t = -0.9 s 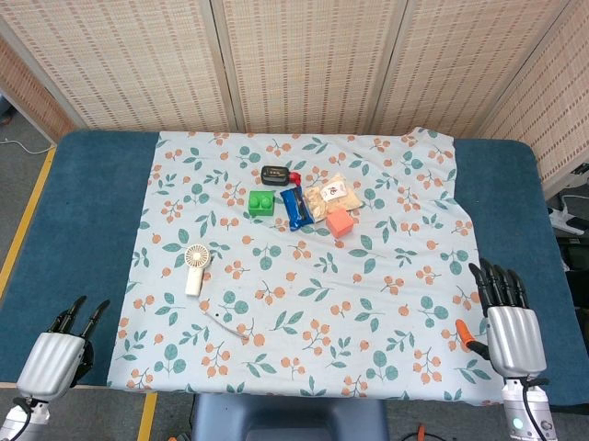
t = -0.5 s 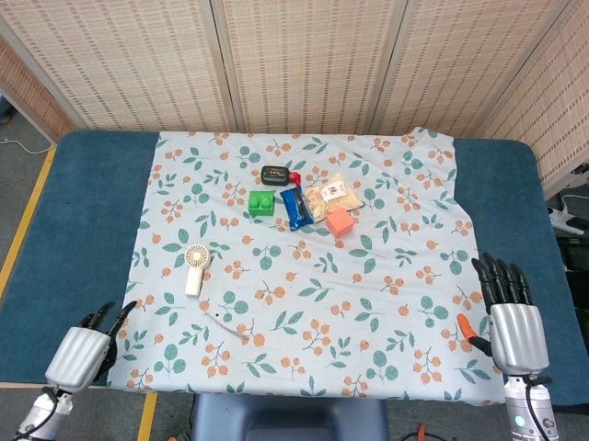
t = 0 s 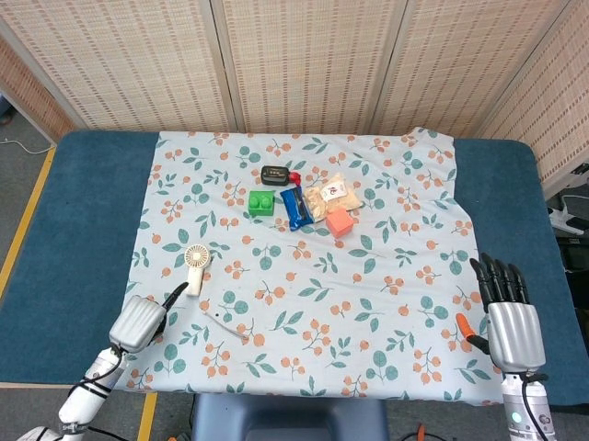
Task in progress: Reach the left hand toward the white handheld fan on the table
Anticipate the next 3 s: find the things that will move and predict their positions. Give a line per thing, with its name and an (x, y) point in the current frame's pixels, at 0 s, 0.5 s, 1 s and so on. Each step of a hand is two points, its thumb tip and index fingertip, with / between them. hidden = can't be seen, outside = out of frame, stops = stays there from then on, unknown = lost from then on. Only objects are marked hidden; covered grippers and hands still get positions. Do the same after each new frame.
left robot hand: (162, 321)/(187, 283) (170, 309)/(195, 273) stops

